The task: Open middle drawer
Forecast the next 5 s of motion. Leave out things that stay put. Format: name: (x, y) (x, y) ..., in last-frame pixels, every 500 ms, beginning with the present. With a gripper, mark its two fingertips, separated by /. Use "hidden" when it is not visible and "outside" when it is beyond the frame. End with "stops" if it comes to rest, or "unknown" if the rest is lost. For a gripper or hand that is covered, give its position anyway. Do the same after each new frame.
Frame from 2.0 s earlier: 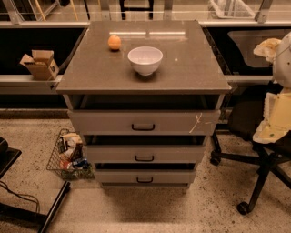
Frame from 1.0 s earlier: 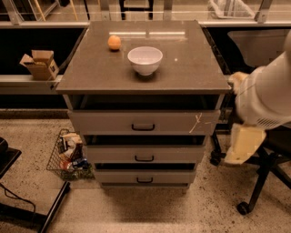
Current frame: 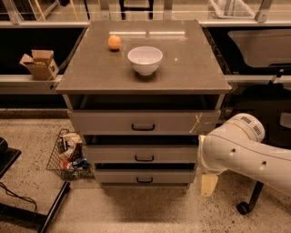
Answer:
grey drawer with black handle: (144, 150) (144, 150) (144, 150) (144, 150) (144, 150) (144, 150) (144, 151) (144, 153) (144, 157) (144, 160) (144, 161)
robot gripper: (201, 137)/(206, 195) (198, 138)/(202, 195) (187, 140)/(191, 193) (175, 141)/(178, 189) (169, 142)/(171, 184) (163, 143)/(164, 180) (163, 149)/(164, 175) (166, 156)/(167, 170) (168, 163)/(169, 170) (170, 167)/(170, 172) (172, 170)/(173, 176)

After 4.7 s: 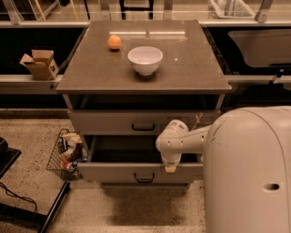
grey drawer with black handle: (144, 159) (144, 161) (144, 161) (144, 161) (144, 161) (144, 161) (144, 161) (143, 167) (143, 174) (143, 176) (144, 177)
robot gripper: (170, 166)/(170, 172) (172, 170)/(173, 176) (172, 170)/(173, 176) (172, 169)/(173, 177) (172, 159)/(174, 185) (172, 156)/(174, 193) (172, 164)/(175, 201) (173, 179)/(174, 198) (173, 193)/(174, 202) (176, 198)/(177, 205) (177, 200)/(178, 209)

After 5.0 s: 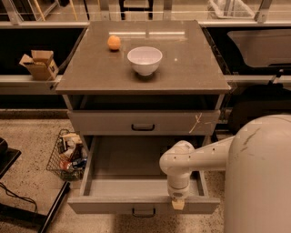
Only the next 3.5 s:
grey drawer with black handle: (144, 177) (144, 178) (144, 180) (143, 181) stops
robot gripper: (177, 200)/(178, 209) (178, 203)/(179, 212) (179, 204)/(180, 214) (180, 206)/(181, 219) (180, 199)/(182, 226) (180, 190)/(183, 231) (181, 187)/(183, 231) (184, 188)/(188, 231)

